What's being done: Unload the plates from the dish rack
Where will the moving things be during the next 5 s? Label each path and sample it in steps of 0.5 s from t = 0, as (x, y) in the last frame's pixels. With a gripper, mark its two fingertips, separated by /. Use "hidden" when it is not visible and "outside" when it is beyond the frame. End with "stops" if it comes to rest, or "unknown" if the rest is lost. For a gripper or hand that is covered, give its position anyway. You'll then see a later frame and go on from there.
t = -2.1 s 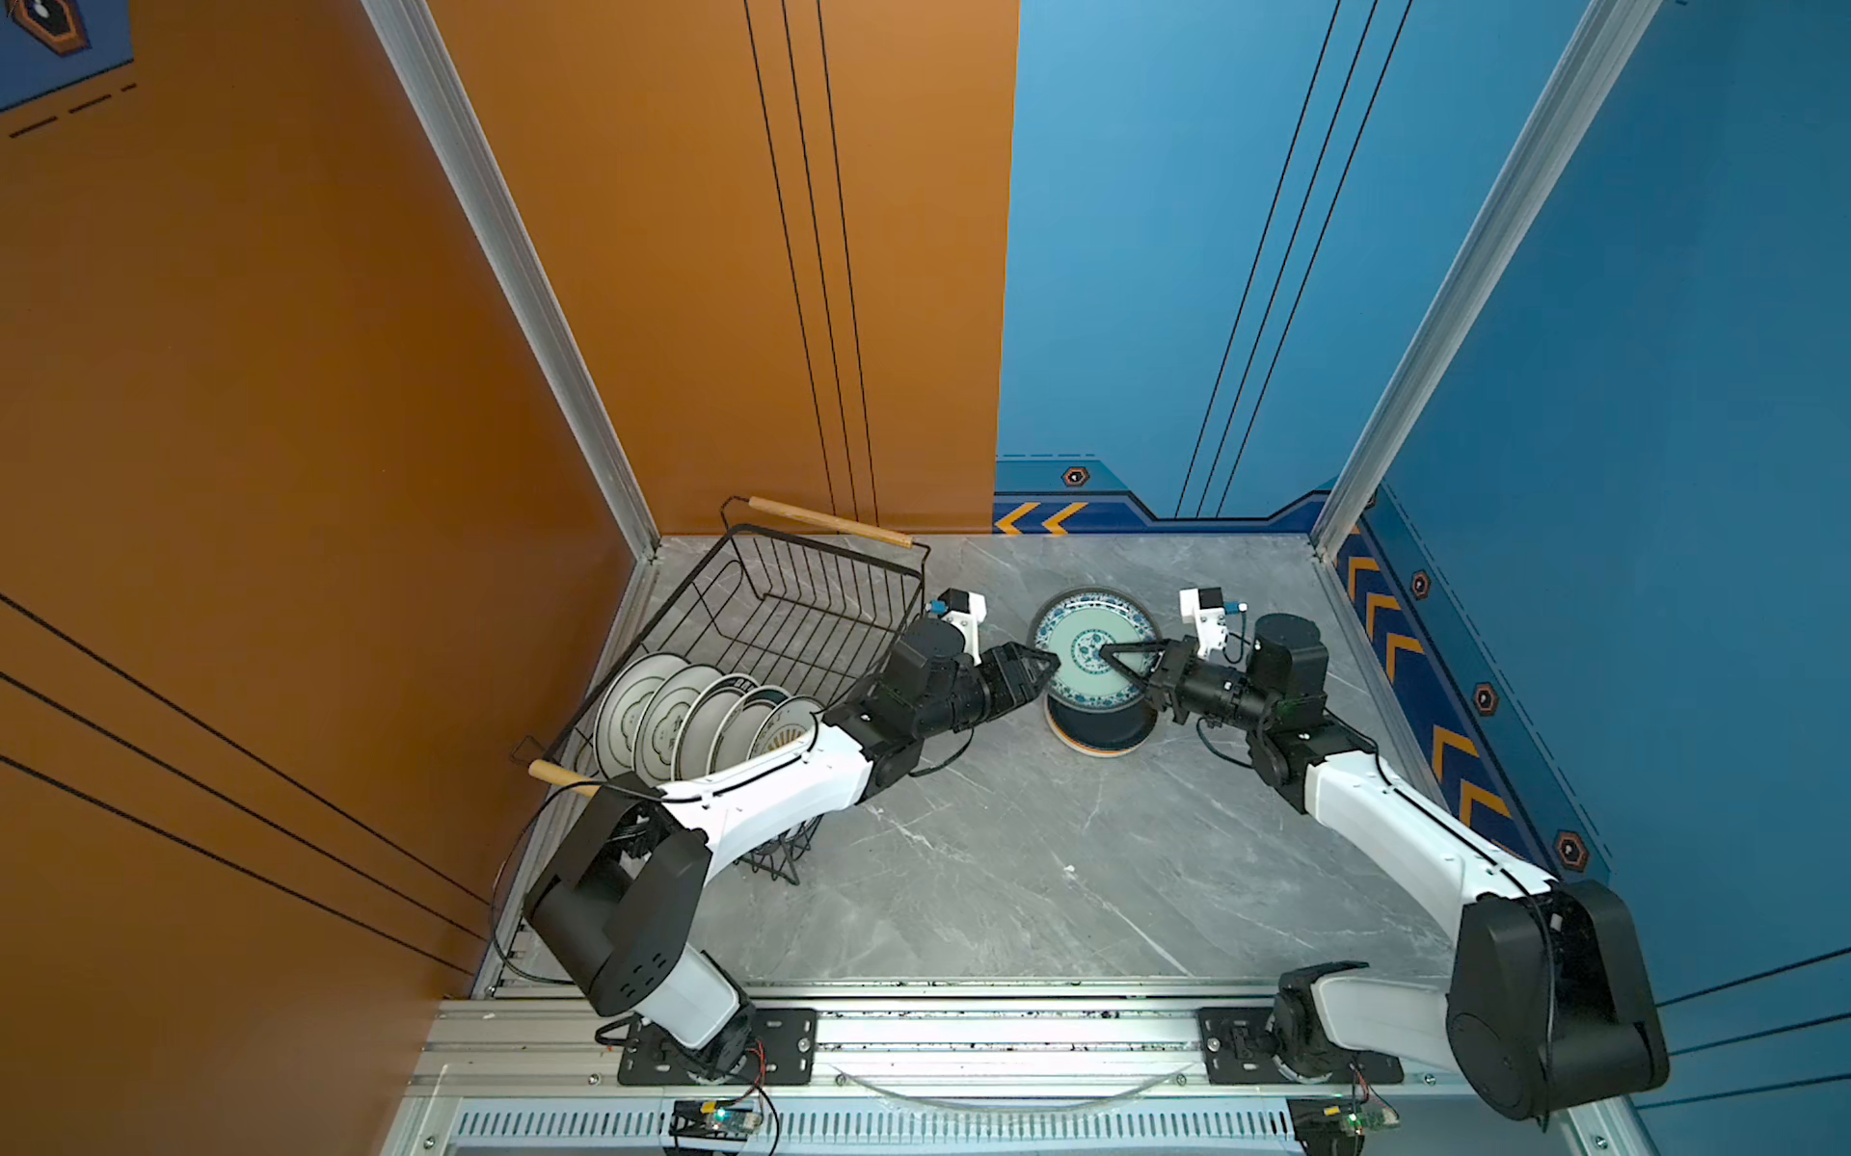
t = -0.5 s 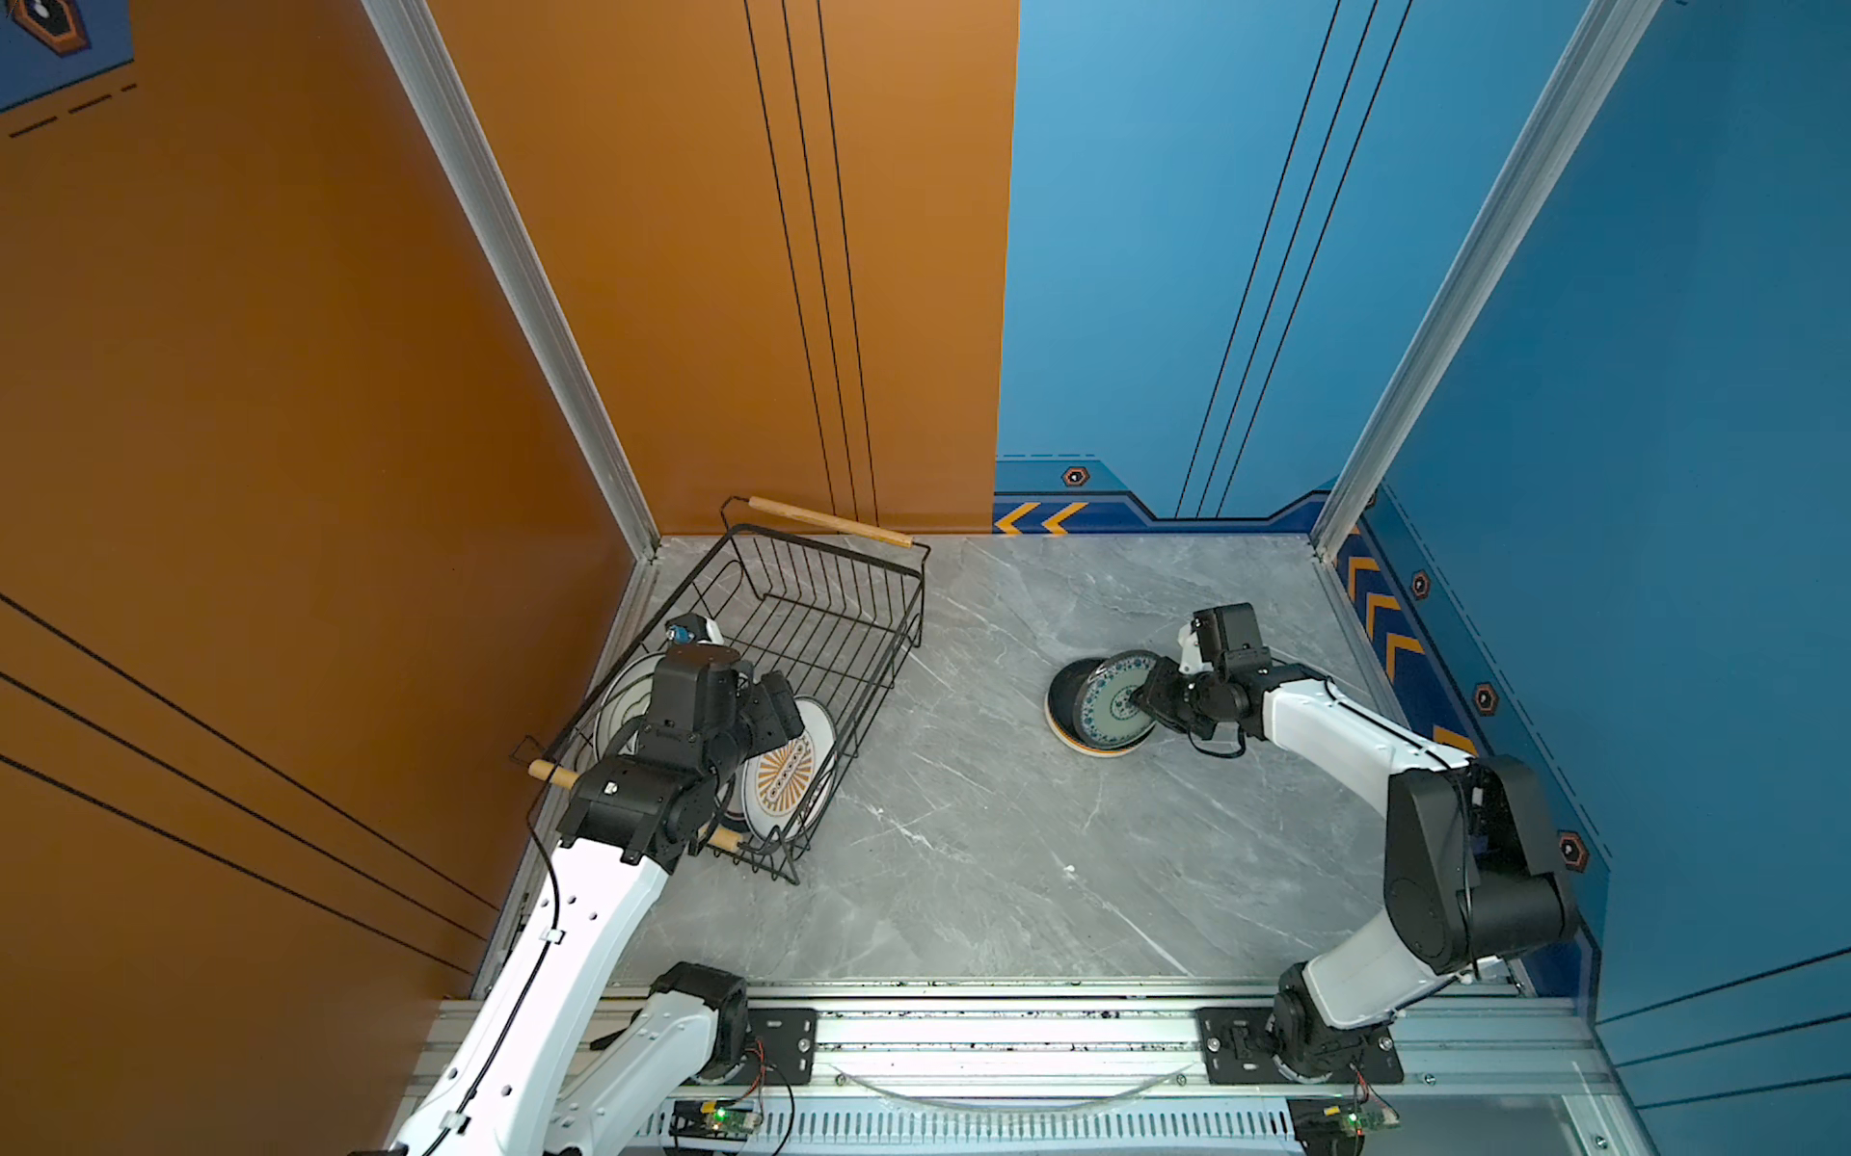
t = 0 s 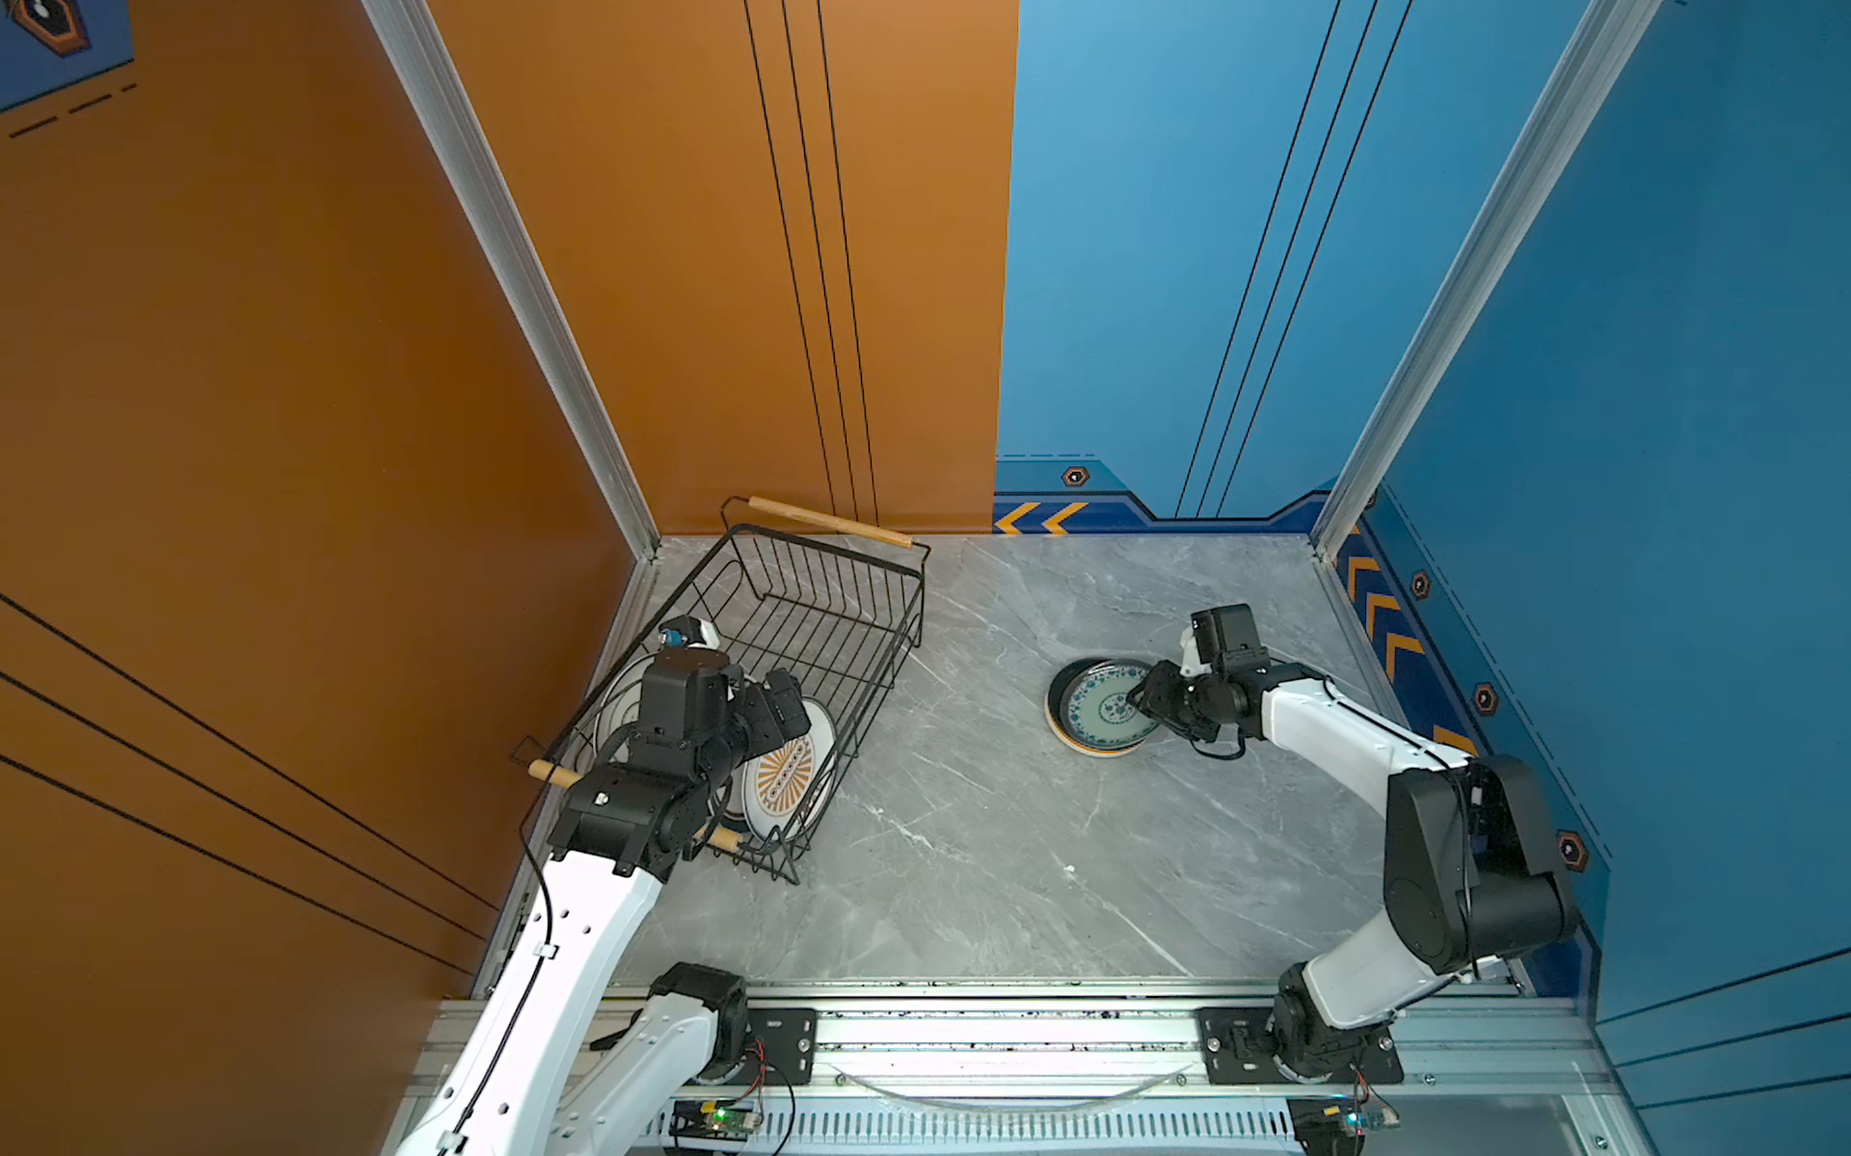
white plate with orange sunburst: (784, 766) (784, 766) (784, 766) (784, 766) (784, 766) (785, 766) (786, 766) (789, 759) (792, 750) (795, 732) (815, 682)
robot's left gripper: (721, 714)/(796, 685) (743, 720)/(815, 691) (723, 717)/(800, 693) (736, 713)/(813, 693) (744, 735)/(824, 721) (750, 739)/(808, 729) (756, 754)/(793, 747) (768, 754)/(785, 751) (775, 749)/(784, 747) (769, 734)/(777, 733) (784, 683)/(792, 681)

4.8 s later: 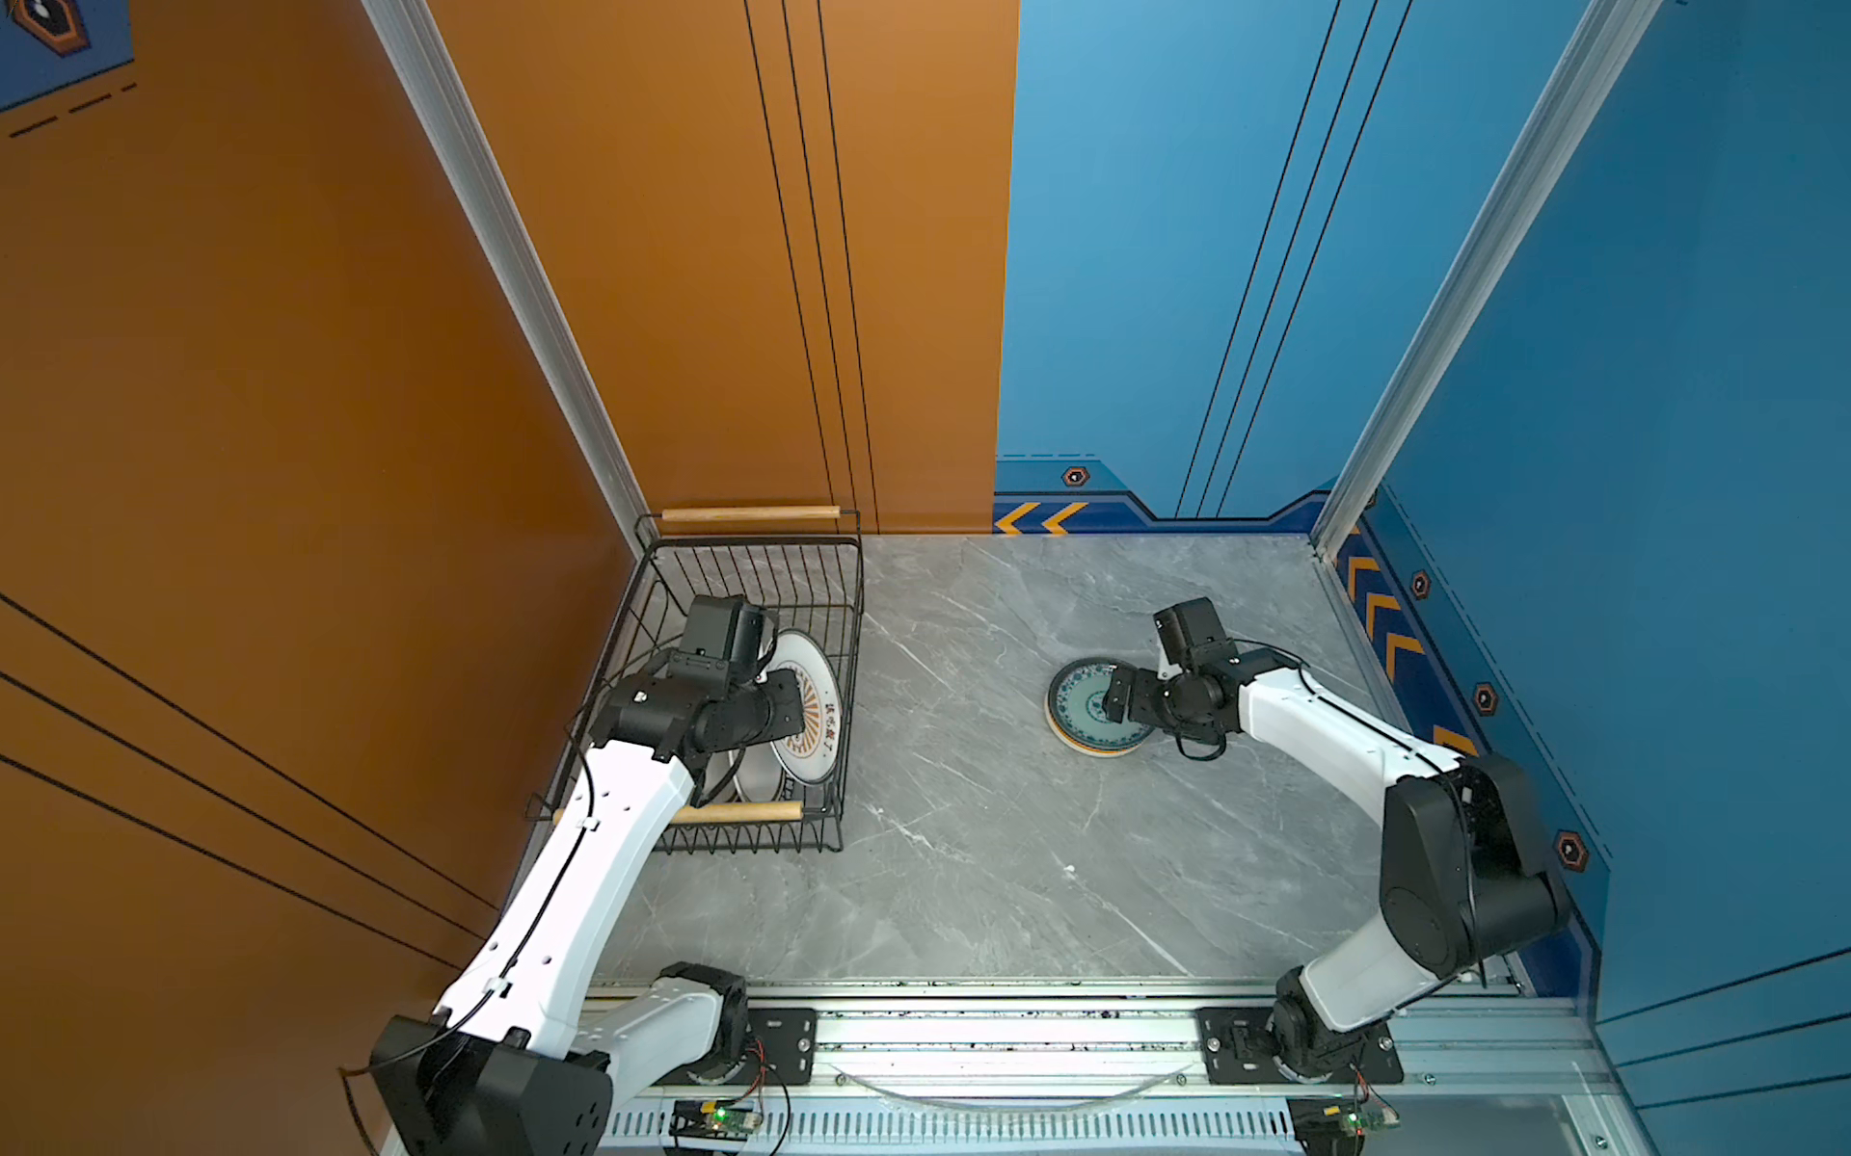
white plate with orange sunburst: (801, 705) (830, 656) (917, 668) (1012, 662) (1034, 649) (1057, 628) (1073, 639) (1131, 658) (1178, 704) (1182, 765) (1162, 814)
robot's left gripper: (778, 709)/(785, 707) (805, 663)/(813, 662) (891, 675)/(898, 674) (986, 674)/(992, 671) (1012, 665)/(1017, 662) (1035, 642)/(1041, 638) (1041, 674)/(1065, 662) (1015, 681)/(1053, 671) (931, 701)/(981, 696) (892, 716)/(944, 711) (843, 721)/(901, 714)
robot's right gripper: (1109, 704)/(1176, 721) (1136, 682)/(1204, 703) (1094, 682)/(1132, 708) (1051, 677)/(1067, 699) (1044, 676)/(1047, 688) (1063, 653)/(1062, 658) (1073, 665)/(1074, 668) (1143, 677)/(1145, 679) (1194, 729)/(1196, 733) (1195, 789)/(1197, 793) (1173, 842)/(1176, 847)

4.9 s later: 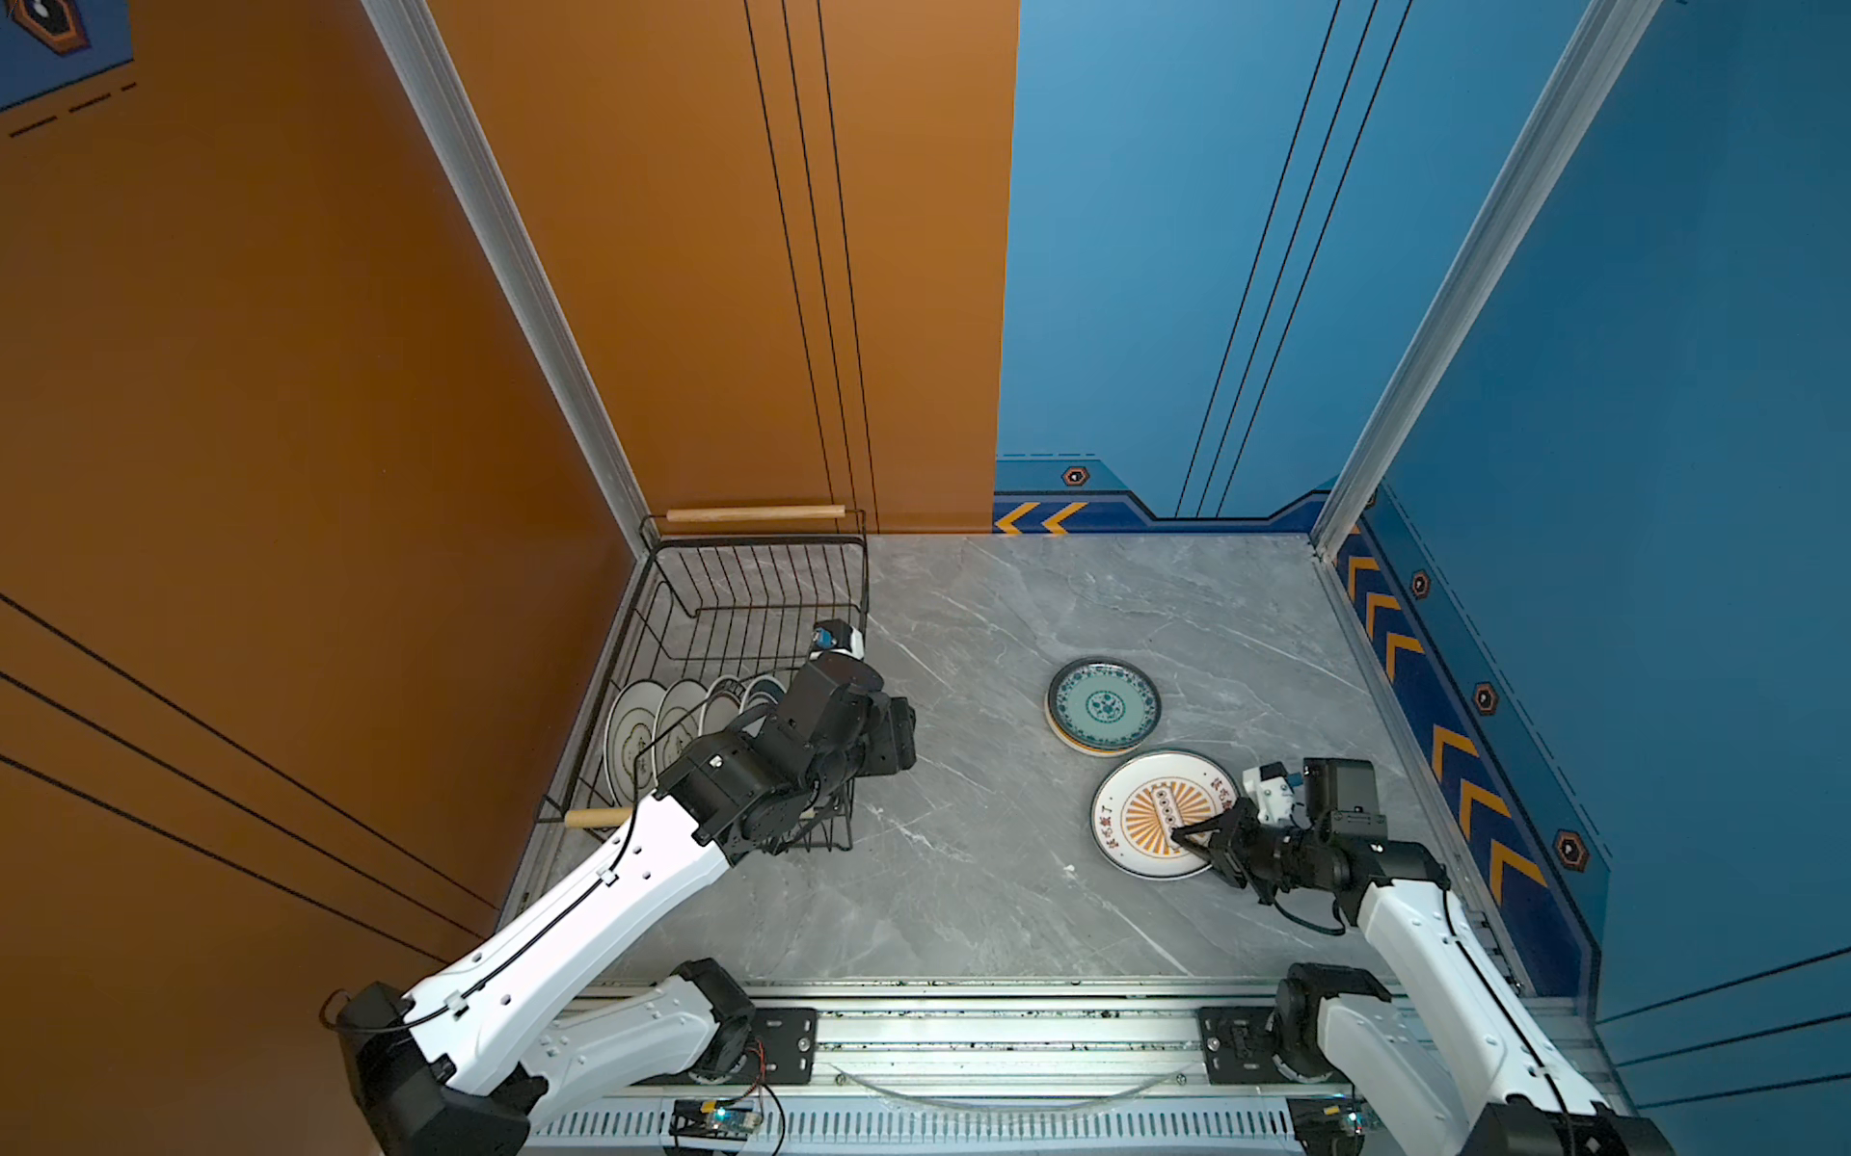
robot's left gripper: (854, 722)/(911, 716) (782, 721)/(841, 706) (760, 727)/(819, 708) (750, 730)/(809, 711) (741, 734)/(801, 716) (736, 732)/(795, 715) (724, 736)/(782, 722) (735, 741)/(780, 732) (736, 739)/(763, 733) stops
robot's right gripper: (1177, 838)/(1180, 842) (1150, 849)/(1153, 853) (1143, 842)/(1154, 856) (1133, 836)/(1159, 868) (1138, 819)/(1184, 858) (1144, 812)/(1200, 853) (1160, 820)/(1217, 865) (1164, 815)/(1220, 860) stops

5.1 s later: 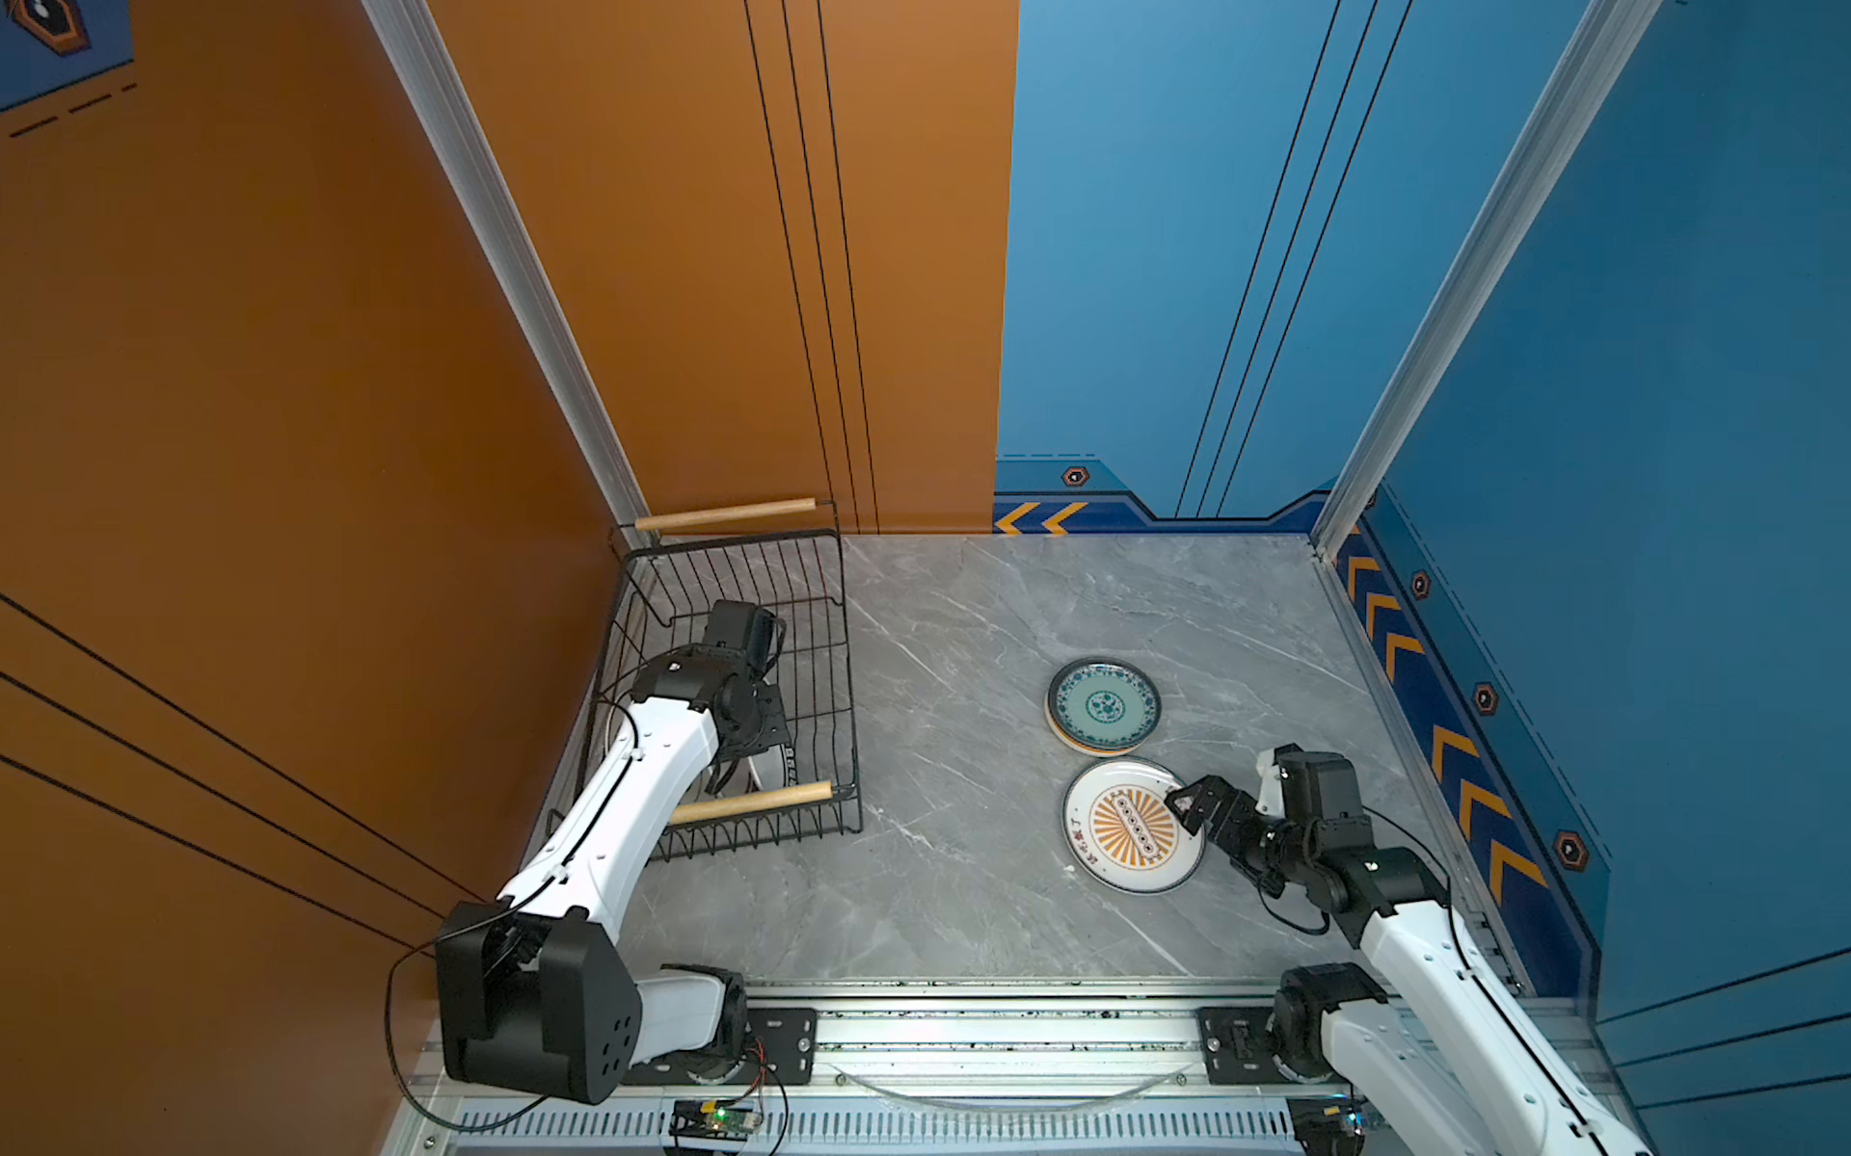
white plate with green rim: (764, 731) (772, 668) (876, 636) (968, 649) (988, 650) (1001, 653) (1108, 674) (1157, 765) (1163, 801) (1154, 818) (1154, 827)
robot's left gripper: (745, 738)/(752, 736) (746, 672)/(753, 669) (847, 646)/(852, 643) (944, 661)/(949, 658) (961, 664)/(965, 661) (952, 680)/(982, 661) (822, 677)/(887, 648) (741, 738)/(818, 707) (720, 751)/(800, 720) stops
robot's right gripper: (1171, 802)/(1225, 846) (1158, 755)/(1212, 791) (1073, 697)/(1101, 728) (1020, 682)/(1036, 708) (1005, 672)/(1007, 680) (1012, 670)/(1012, 672) (1136, 685)/(1139, 687) (1180, 779)/(1184, 782) (1186, 814)/(1190, 817) (1180, 829)/(1189, 837) (1180, 842)/(1205, 862)

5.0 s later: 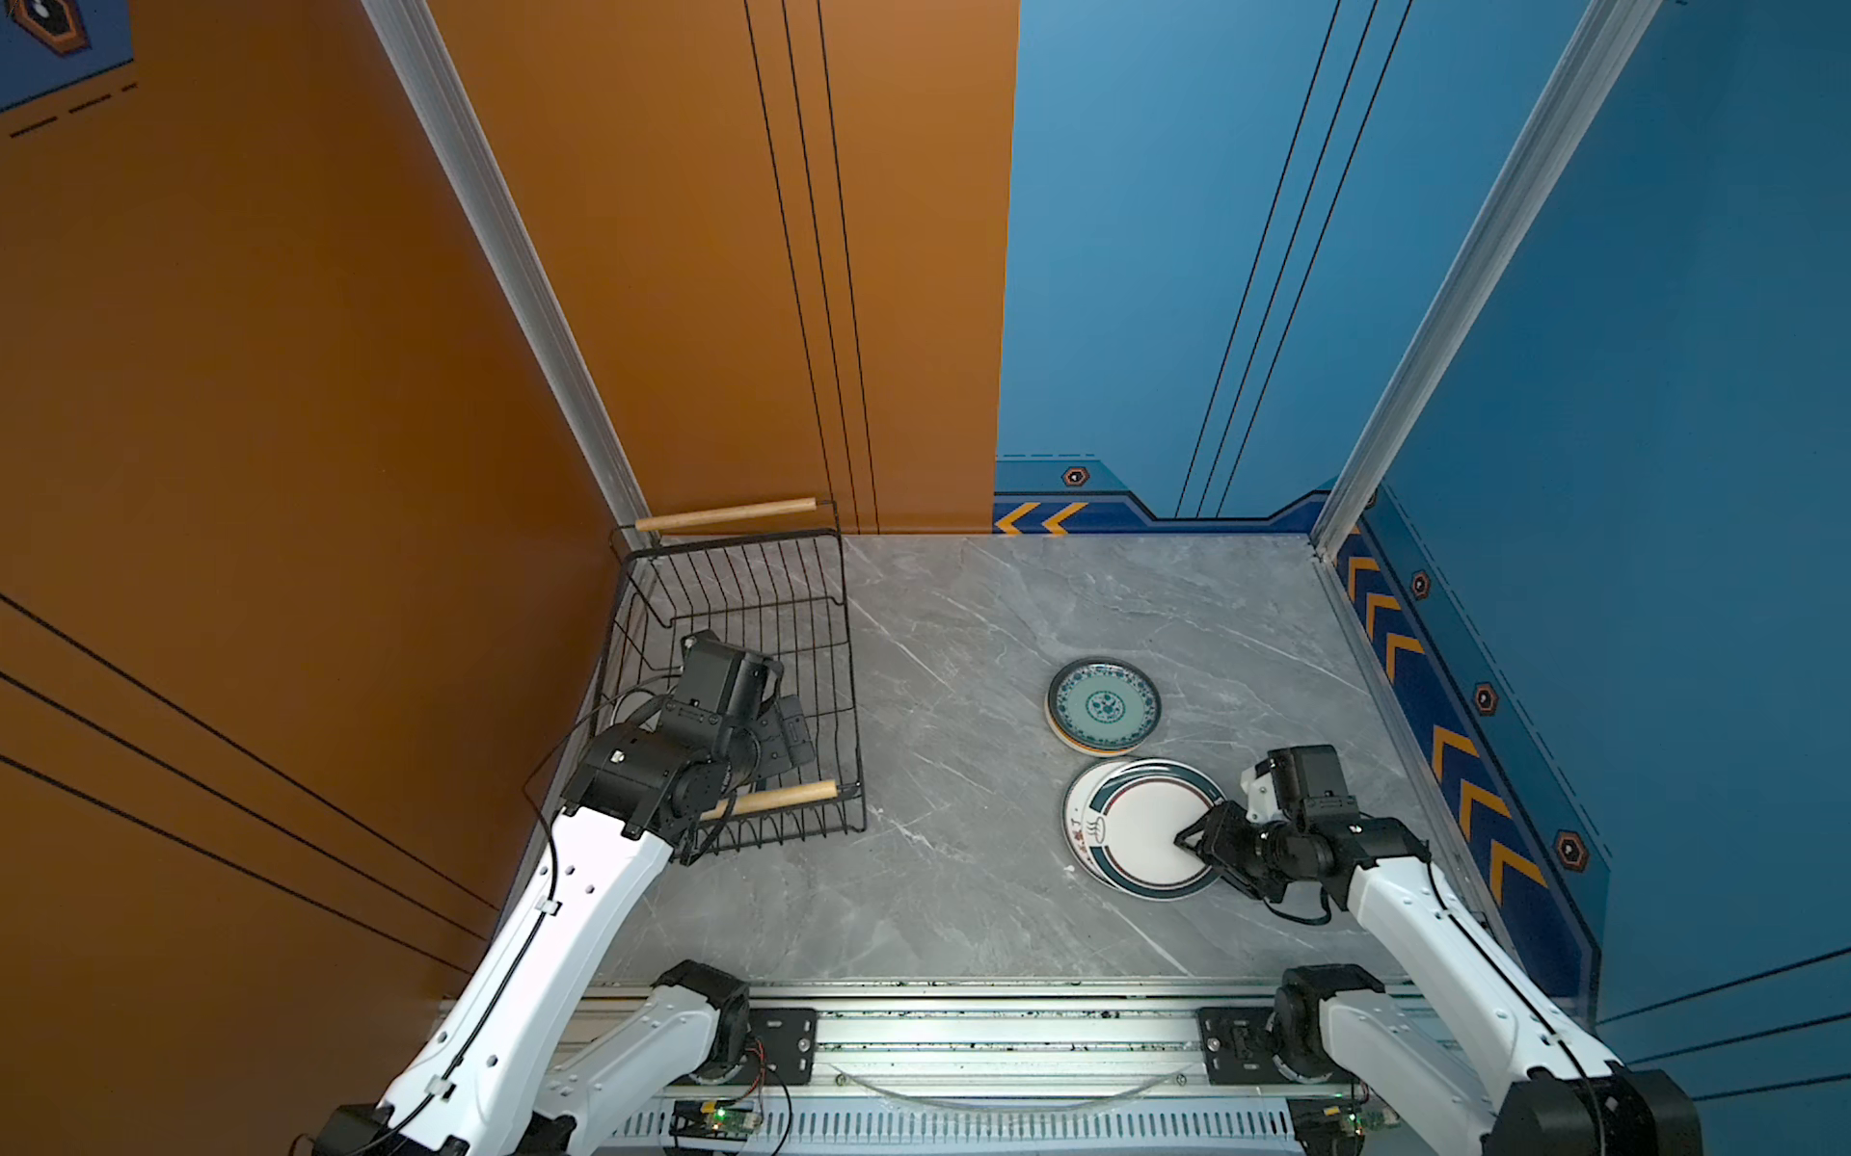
robot's left gripper: (712, 754)/(794, 727) (717, 750)/(799, 725) (714, 744)/(796, 719) (704, 749)/(787, 723) (693, 750)/(776, 728) (673, 751)/(756, 728) (688, 768)/(743, 750) (700, 765)/(731, 753) (707, 764)/(722, 758) (715, 763)/(722, 760) (724, 740)/(731, 738)
robot's right gripper: (1180, 842)/(1205, 862) (1182, 847)/(1217, 872) (1163, 850)/(1211, 875) (1147, 841)/(1206, 857) (1150, 819)/(1227, 838) (1165, 781)/(1240, 803) (1161, 773)/(1233, 793) stops

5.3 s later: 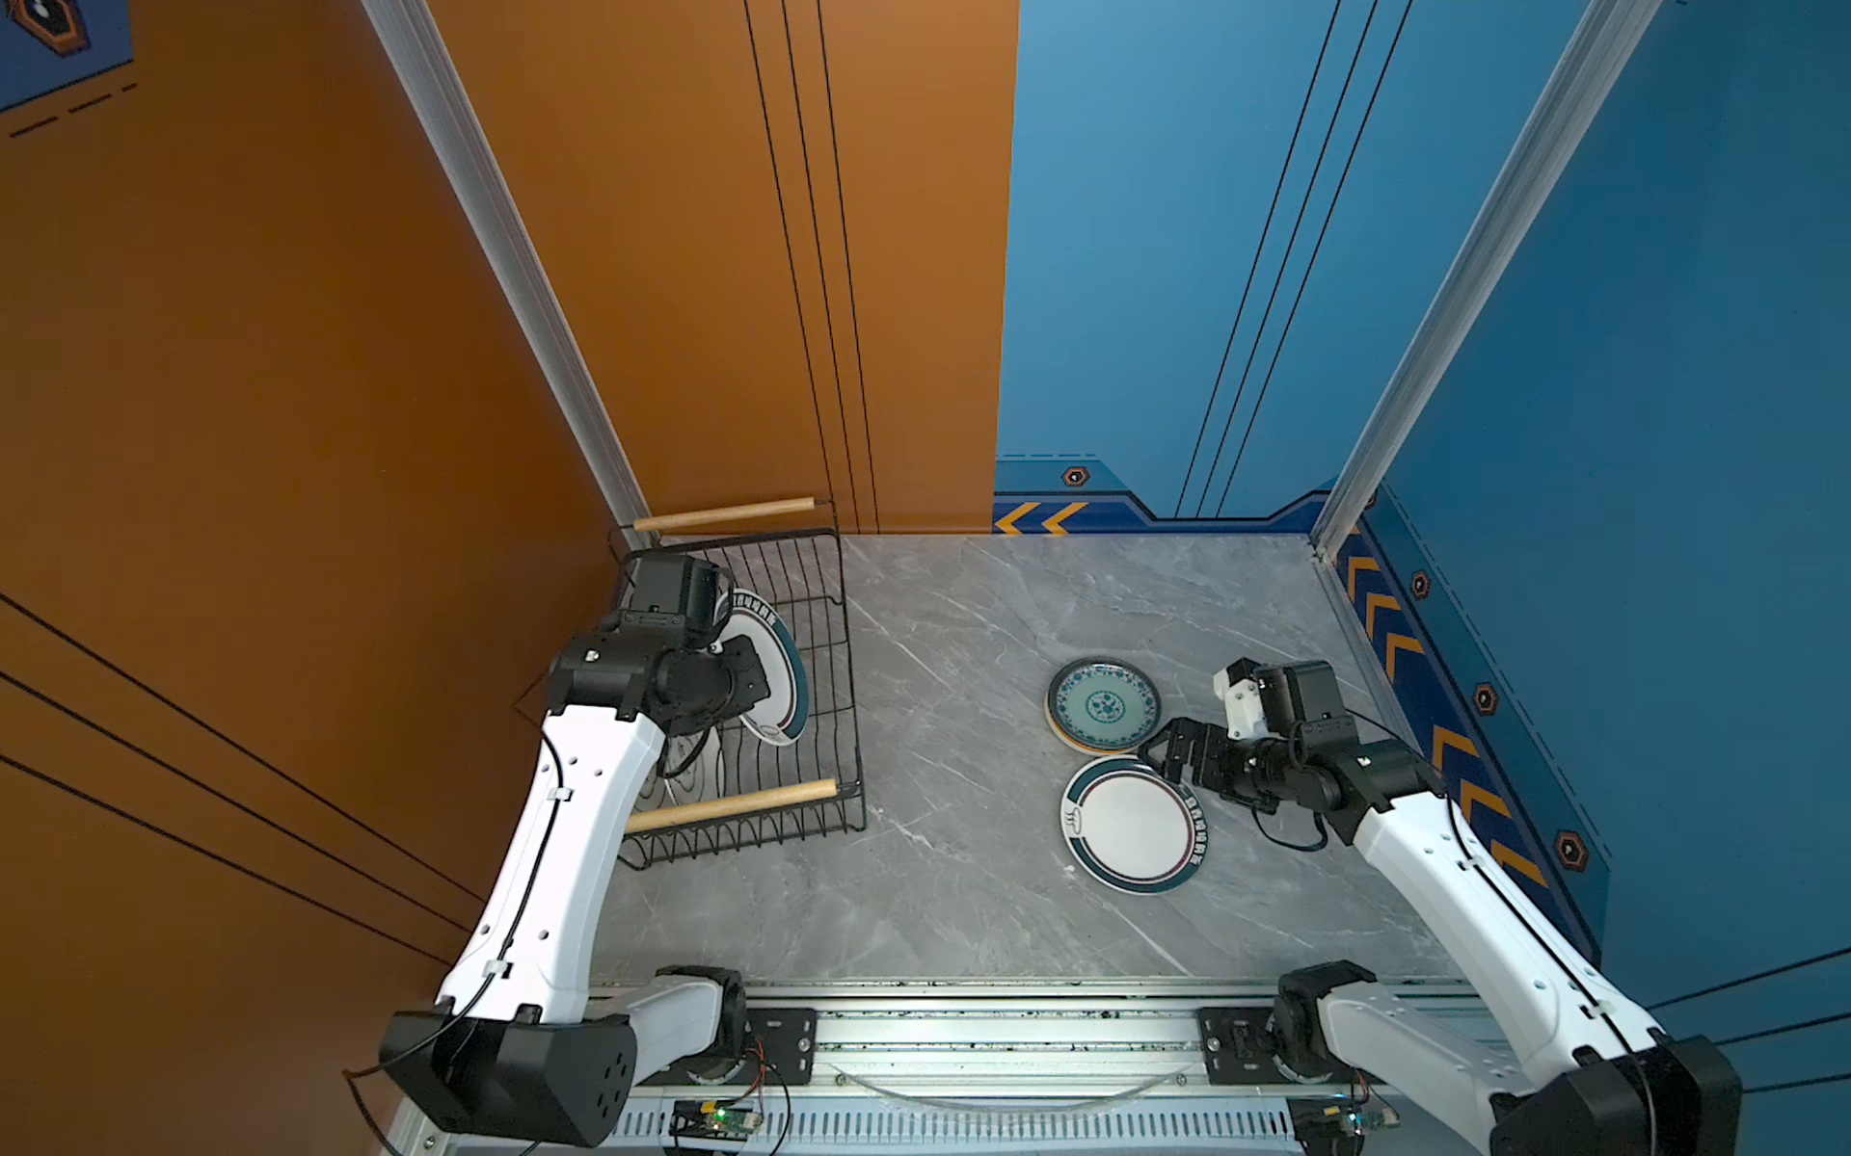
white plate with green rim: (758, 668) (839, 610) (915, 618) (992, 627) (1006, 622) (1028, 624) (1102, 692) (1157, 763) (1155, 793) (1153, 812) (1151, 821)
robot's left gripper: (740, 692)/(747, 689) (821, 643)/(827, 639) (920, 650)/(925, 646) (972, 657)/(977, 654) (999, 650)/(1004, 647) (984, 671)/(1013, 650) (835, 676)/(882, 655) (710, 723)/(765, 696) (684, 739)/(738, 710) stops
robot's right gripper: (1144, 752)/(1208, 775) (1115, 681)/(1154, 714) (1083, 647)/(1100, 675) (1043, 645)/(1052, 667) (1034, 639)/(1035, 648) (1038, 639)/(1038, 642) (1159, 688)/(1162, 691) (1183, 781)/(1186, 784) (1182, 810)/(1186, 813) (1178, 823)/(1183, 827) (1172, 830)/(1195, 848)

